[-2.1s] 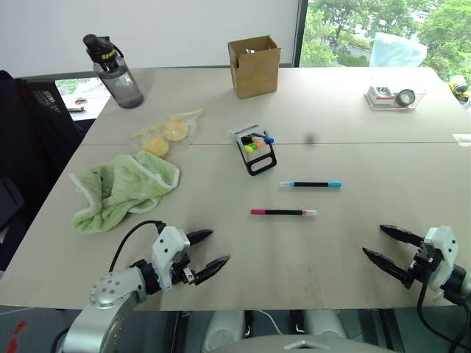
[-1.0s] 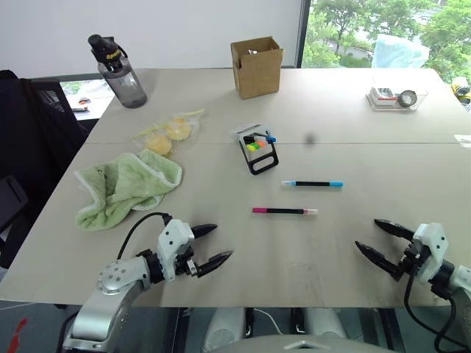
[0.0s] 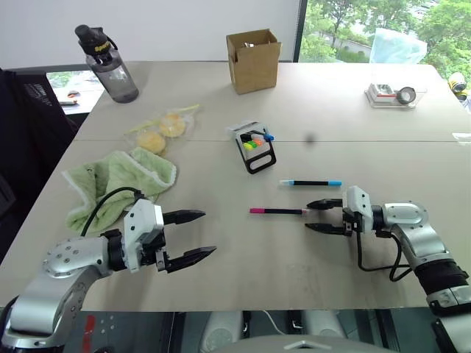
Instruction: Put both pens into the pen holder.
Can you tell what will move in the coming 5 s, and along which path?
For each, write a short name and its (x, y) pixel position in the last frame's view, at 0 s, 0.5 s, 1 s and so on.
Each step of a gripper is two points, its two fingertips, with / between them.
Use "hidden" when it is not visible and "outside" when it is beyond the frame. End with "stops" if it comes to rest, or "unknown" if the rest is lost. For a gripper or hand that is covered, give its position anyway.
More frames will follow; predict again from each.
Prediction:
pink and black pen: (284, 212) (284, 213) (289, 203) (305, 168) (312, 135) (285, 111) (285, 98) (269, 77) (274, 136) (267, 135) (259, 132)
left gripper: (206, 213)/(216, 247) (215, 195)/(227, 227) (255, 169)/(260, 201) (291, 134)/(290, 168) (276, 104)/(285, 126) (286, 92)/(287, 99) (282, 85)/(287, 83) (271, 70)/(277, 74) (291, 132)/(294, 139) (282, 131)/(284, 138) (263, 114)/(277, 146)
right gripper: (306, 205)/(305, 224) (305, 213)/(303, 219) (313, 198)/(313, 207) (329, 168)/(326, 176) (338, 154)/(332, 161) (314, 140)/(308, 147) (304, 138)/(297, 151) (375, 174)/(361, 192) (403, 183)/(386, 200) stops

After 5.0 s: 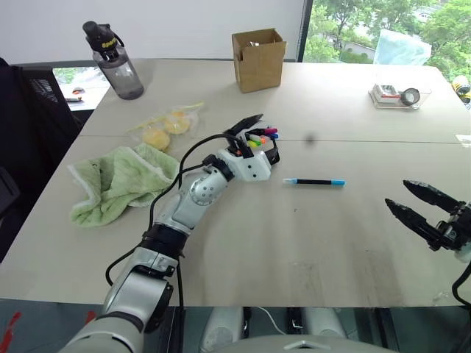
light blue and black pen: (312, 183) (312, 183) (313, 181) (317, 178) (328, 174) (296, 168) (296, 173) (275, 151) (274, 143) (272, 140) (270, 139)
left gripper: (263, 114)/(277, 146) (263, 132)/(282, 166) (251, 170)/(262, 206) (248, 176)/(256, 208) (271, 160)/(274, 165) (284, 147)/(290, 146) (283, 152)/(287, 150) (289, 134)/(294, 139) (294, 132)/(296, 144) (284, 134)/(286, 145) (283, 135)/(285, 146)
right gripper: (403, 180)/(385, 199) (361, 179)/(347, 196) (346, 179)/(337, 190) (338, 185)/(333, 191) (351, 190)/(345, 196) (324, 190)/(317, 197) (318, 191)/(311, 211) (382, 193)/(367, 215) (402, 191)/(383, 214) (406, 185)/(387, 208) (408, 177)/(388, 201)

